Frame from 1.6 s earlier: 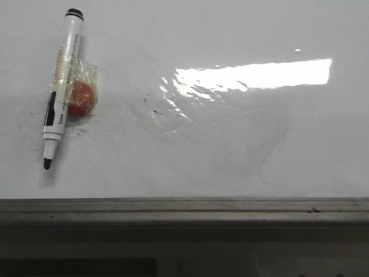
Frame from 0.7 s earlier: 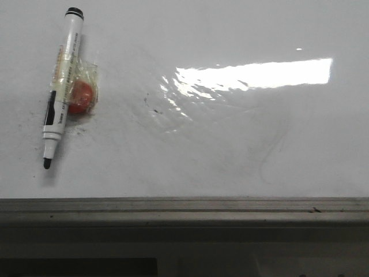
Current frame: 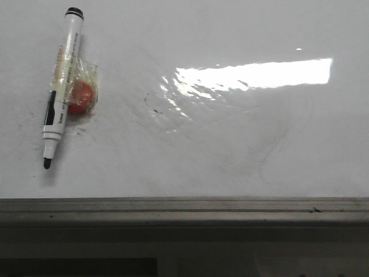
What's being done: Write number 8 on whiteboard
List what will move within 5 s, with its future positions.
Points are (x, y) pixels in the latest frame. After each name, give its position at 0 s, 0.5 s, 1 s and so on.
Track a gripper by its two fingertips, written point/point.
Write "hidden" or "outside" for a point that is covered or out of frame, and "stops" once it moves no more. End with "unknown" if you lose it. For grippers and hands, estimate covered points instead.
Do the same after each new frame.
white marker with taped red magnet: (66, 88) (66, 88) (66, 88) (66, 88) (66, 88) (66, 88) (66, 88) (66, 88) (68, 87) (72, 88) (94, 81)
left gripper: outside outside outside outside outside outside outside outside (62, 109)/(49, 109) (71, 123)/(56, 116) (83, 123)/(67, 110)

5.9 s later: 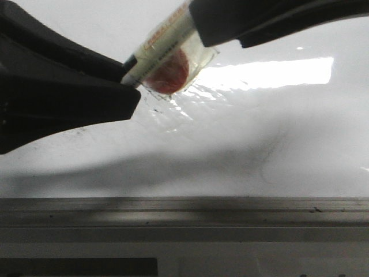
white marker with taped red magnet: (166, 53) (166, 58) (170, 50) (183, 10) (234, 24) (193, 36) (181, 10) (163, 26) (167, 49) (171, 55) (120, 51)
left gripper: (135, 106)/(124, 75) (133, 108)/(120, 75) (123, 110)/(103, 69) outside outside outside outside (96, 60)/(69, 38) (152, 108)/(137, 92) (154, 113)/(140, 96) (113, 103)/(100, 97)
right gripper: (197, 28)/(238, 35) (169, 29)/(199, 33) (172, 29)/(199, 33) outside outside (199, 17)/(221, 22) outside outside (163, 18)/(195, 20) (163, 22)/(199, 23) (150, 25)/(215, 39)

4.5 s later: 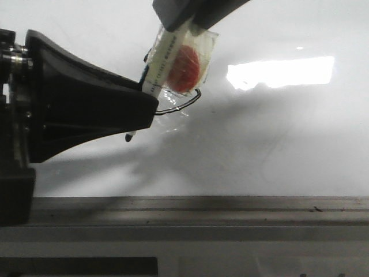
white marker with taped red magnet: (171, 55) (120, 52) (66, 70) (68, 73) (72, 76) stops
left gripper: (154, 113)/(140, 96) (113, 103)/(99, 97) (72, 114)/(56, 117) (63, 95)/(44, 105) (46, 60)/(21, 81) outside outside outside outside outside outside
right gripper: (163, 22)/(199, 23) (150, 25)/(215, 39) (152, 28)/(218, 42) (175, 27)/(223, 37) (211, 23)/(229, 29) outside outside outside outside outside outside

